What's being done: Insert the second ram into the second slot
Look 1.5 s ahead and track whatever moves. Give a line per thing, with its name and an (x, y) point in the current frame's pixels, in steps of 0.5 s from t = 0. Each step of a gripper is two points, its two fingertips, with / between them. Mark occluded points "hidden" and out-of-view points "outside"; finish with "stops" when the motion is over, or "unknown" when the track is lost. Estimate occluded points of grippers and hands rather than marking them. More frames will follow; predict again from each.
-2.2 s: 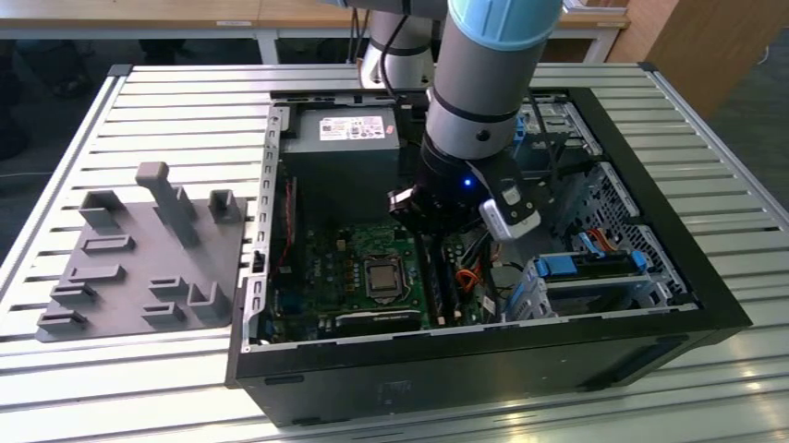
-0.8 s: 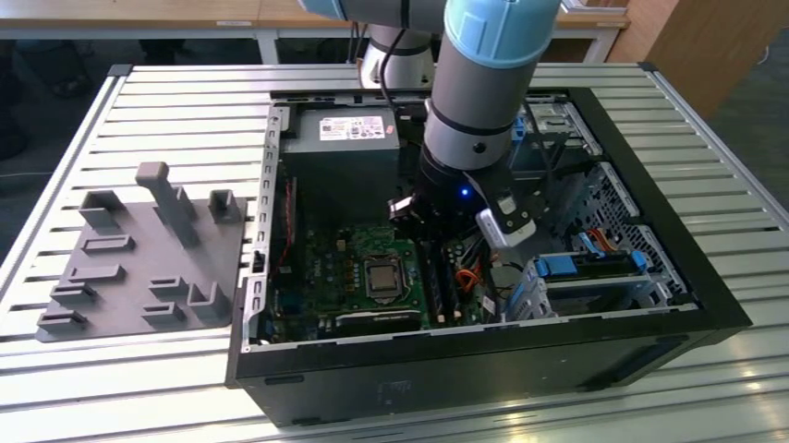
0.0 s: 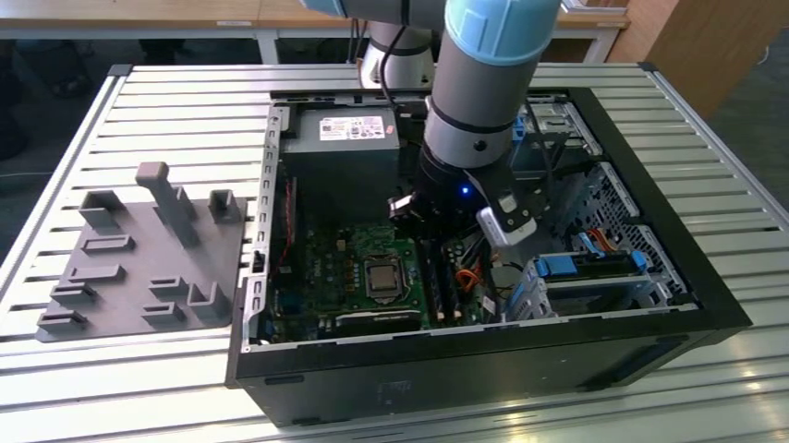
gripper: (434, 251)/(433, 251) (436, 243)/(435, 243) (437, 238)/(436, 238) (438, 235)/(437, 235)

